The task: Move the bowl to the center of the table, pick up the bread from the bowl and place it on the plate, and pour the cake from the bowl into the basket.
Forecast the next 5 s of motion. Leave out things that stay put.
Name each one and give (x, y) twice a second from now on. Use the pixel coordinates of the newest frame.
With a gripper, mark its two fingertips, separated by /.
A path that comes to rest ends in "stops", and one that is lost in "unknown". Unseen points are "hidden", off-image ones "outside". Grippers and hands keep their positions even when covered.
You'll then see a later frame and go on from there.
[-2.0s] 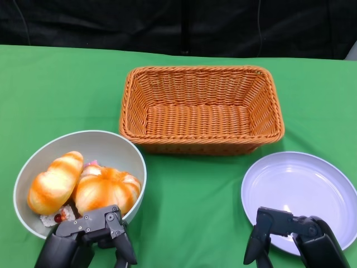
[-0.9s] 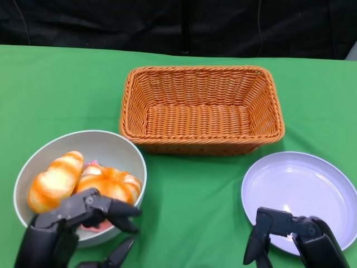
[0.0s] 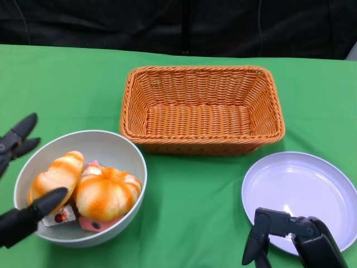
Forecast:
pale grey bowl: (80, 188) (80, 188) (80, 188) (84, 188) (94, 189) (124, 193) (153, 195) (170, 197) (184, 198) (195, 199) (194, 199)
ring-shaped bread: (56, 183) (56, 183) (56, 183) (60, 184) (70, 186) (98, 188) (127, 190) (143, 193) (157, 197) (168, 200) (165, 198)
ring-shaped bread: (107, 193) (107, 193) (107, 193) (111, 193) (121, 193) (149, 197) (177, 199) (193, 200) (206, 200) (216, 201) (214, 201)
chocolate cake slice with cherry: (57, 214) (57, 214) (57, 214) (62, 215) (74, 216) (100, 219) (128, 221) (145, 224) (161, 228) (172, 230) (169, 229)
salmon-pink cake slice: (100, 219) (100, 219) (100, 219) (105, 219) (116, 220) (142, 226) (169, 228) (187, 229) (202, 229) (213, 229) (210, 229)
magenta striped cake slice: (89, 179) (89, 179) (89, 179) (93, 179) (101, 180) (129, 183) (156, 185) hidden hidden hidden hidden
left gripper: (67, 190)/(36, 114) (56, 183)/(25, 124) (45, 175)/(14, 134) (36, 166)/(15, 145) (28, 153)/(35, 157) (52, 148)/(66, 157) (75, 147)/(92, 159) (93, 152)/(109, 163) (110, 158)/(124, 167) (122, 162)/(131, 167) (114, 161)/(106, 151)
right gripper: (258, 255)/(243, 264) (259, 254)/(244, 264) (260, 254)/(245, 264) (260, 254)/(245, 265) (259, 256)/(245, 266) (244, 236)/(225, 235) (215, 231)/(198, 197) (200, 227)/(182, 183) (191, 223)/(168, 175) (182, 219)/(156, 169) (179, 221)/(152, 171)

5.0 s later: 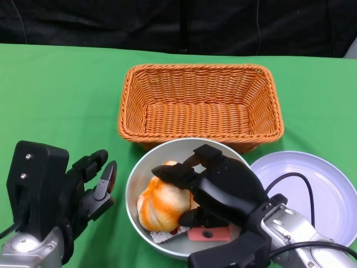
ring-shaped bread: (165, 198) (164, 184) (164, 171) (179, 160) (204, 153) (250, 152) (281, 150) (304, 157) (310, 177) (315, 199) (320, 206)
left gripper: (114, 161)/(106, 151) (113, 161)/(106, 151) (112, 161)/(105, 151) (112, 162)/(105, 152) (111, 163)/(104, 152) (109, 163)/(104, 152) (109, 164)/(100, 149) (116, 169)/(103, 136) (119, 171)/(108, 130) (116, 170)/(105, 129) (116, 171)/(105, 128)
right gripper: (179, 221)/(152, 171) (181, 209)/(160, 172) (184, 198)/(168, 174) (203, 189)/(188, 163) (229, 184)/(215, 155) (271, 184)/(260, 154) (299, 182)/(289, 152) (318, 188)/(309, 157) (321, 204)/(307, 166) (315, 216)/(305, 158) (310, 215)/(307, 146)

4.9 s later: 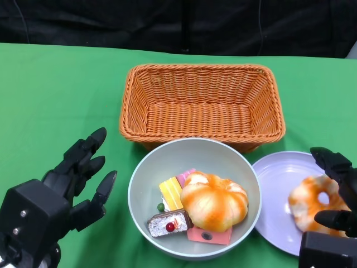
ring-shaped bread: (214, 201) (214, 201) (214, 201) (214, 201) (214, 202) (211, 197) (212, 179) (230, 157) (272, 151) (305, 162) (311, 187)
left gripper: (116, 171)/(105, 128) (116, 171)/(105, 128) (120, 172)/(109, 128) (123, 174)/(112, 128) (125, 175)/(115, 130) (126, 175)/(116, 129) (126, 176)/(116, 130) (124, 174)/(114, 129) stops
right gripper: (315, 218)/(311, 150) (290, 206)/(291, 130) (243, 218)/(232, 140) (209, 229)/(188, 157) (201, 237)/(179, 178) (195, 232)/(179, 195) (194, 213)/(183, 189) (214, 191)/(204, 168) (256, 180)/(245, 158) (289, 188)/(277, 167) (297, 212)/(280, 185)

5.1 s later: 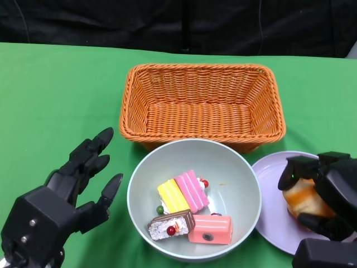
pale grey bowl: (194, 200) (194, 200) (194, 200) (194, 200) (194, 200) (194, 199) (194, 197) (198, 194) (204, 191) (204, 191) (201, 190)
ring-shaped bread: (311, 192) (289, 199) stops
chocolate cake slice with cherry: (171, 225) (171, 225) (171, 225) (171, 225) (171, 225) (171, 225) (173, 223) (180, 221) (189, 220) stops
salmon-pink cake slice: (210, 229) (210, 229) (210, 229) (210, 229) (210, 229) (210, 229) (213, 226) (219, 219) (227, 212) (227, 211) (225, 208)
yellow striped cake slice: (172, 198) (172, 198) (172, 198) (172, 198) (172, 198) (173, 197) (176, 196) (179, 195) (183, 193) (182, 194) (179, 195)
magenta striped cake slice: (191, 191) (191, 191) (191, 191) (191, 191) (191, 191) (192, 191) (195, 188) (197, 184) (198, 180) (197, 180) (193, 180)
left gripper: (122, 174)/(112, 128) (122, 174)/(112, 128) (127, 187)/(123, 129) (126, 214)/(143, 148) (113, 221)/(150, 182) (116, 206)/(151, 198) (121, 204)/(155, 197) (128, 206)/(164, 202) (135, 209)/(174, 208) (141, 211)/(175, 206) (146, 218)/(173, 215)
right gripper: (298, 217)/(280, 188) (287, 224)/(269, 161) (284, 227)/(272, 149) (282, 221)/(278, 146) (281, 218)/(280, 152) (278, 224)/(275, 163) (278, 220)/(275, 165) stops

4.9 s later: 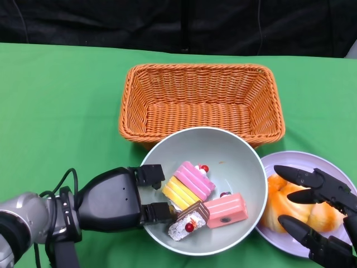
pale grey bowl: (201, 191) (197, 186) (190, 184) (182, 182) (181, 172) (194, 150) (213, 123) (224, 96) (219, 71) (205, 68) (187, 77)
chocolate cake slice with cherry: (188, 221) (189, 219) (189, 218) (185, 216) (184, 208) (201, 181) (224, 130) hidden hidden hidden hidden
salmon-pink cake slice: (225, 210) (221, 202) (216, 197) (212, 195) (212, 185) (227, 161) (244, 121) hidden hidden hidden hidden
yellow striped cake slice: (180, 195) (173, 198) (165, 201) (159, 202) (156, 194) (176, 176) hidden hidden hidden hidden hidden
magenta striped cake slice: (195, 180) (184, 179) (173, 179) (164, 180) (161, 170) (173, 152) (203, 136) hidden hidden hidden hidden
left gripper: (146, 218)/(174, 215) (144, 219)/(170, 215) (140, 227)/(163, 218) (136, 236)/(153, 222) (134, 231)/(153, 216) (154, 211)/(170, 187) (187, 178)/(192, 134) (208, 136)/(200, 91) (208, 102)/(189, 70) (192, 86)/(170, 69) (167, 82)/(149, 79)
right gripper: (278, 218)/(274, 167) (277, 218)/(274, 167) (278, 216)/(274, 166) (285, 207)/(279, 168) (304, 210)/(290, 197) (312, 216)/(295, 214) (310, 219)/(292, 219) (307, 222)/(289, 222) stops

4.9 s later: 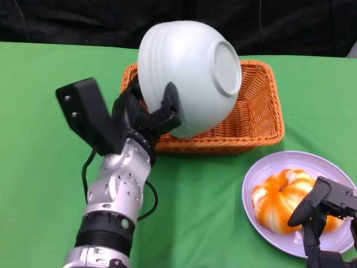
pale grey bowl: (188, 78) (183, 71) (196, 56) (197, 91) (198, 125) (192, 151) (176, 164) (159, 177) (150, 181) stops
chocolate cake slice with cherry: hidden hidden hidden hidden hidden (145, 97) (146, 94) (147, 91) (148, 87) stops
salmon-pink cake slice: hidden hidden hidden hidden hidden (157, 111) (157, 108) (157, 106) (156, 102) stops
yellow striped cake slice: hidden hidden (178, 118) hidden hidden hidden hidden hidden (175, 107) stops
magenta striped cake slice: hidden (187, 129) (190, 127) hidden hidden hidden hidden hidden (185, 118) stops
orange wicker basket: (200, 107) (197, 110) (197, 110) (197, 110) (197, 110) (196, 109) (195, 107) (194, 105) (192, 103) stops
left gripper: (171, 83)/(151, 78) (152, 79)/(142, 81) (164, 70)/(150, 67) (164, 120)/(158, 103) (163, 171)/(167, 139) (158, 206)/(167, 169) (146, 218)/(156, 191) (133, 230)/(145, 212) (127, 238)/(139, 225) (124, 267)/(170, 228) (147, 262)/(184, 188)
right gripper: (306, 223)/(288, 224) (306, 223)/(288, 224) (306, 223)/(288, 224) (306, 223)/(288, 224) (306, 223)/(288, 224) (306, 223)/(289, 224) (306, 223)/(289, 224) (307, 223)/(289, 224) (307, 223)/(289, 224) (306, 224)/(288, 226) (293, 227)/(273, 229)

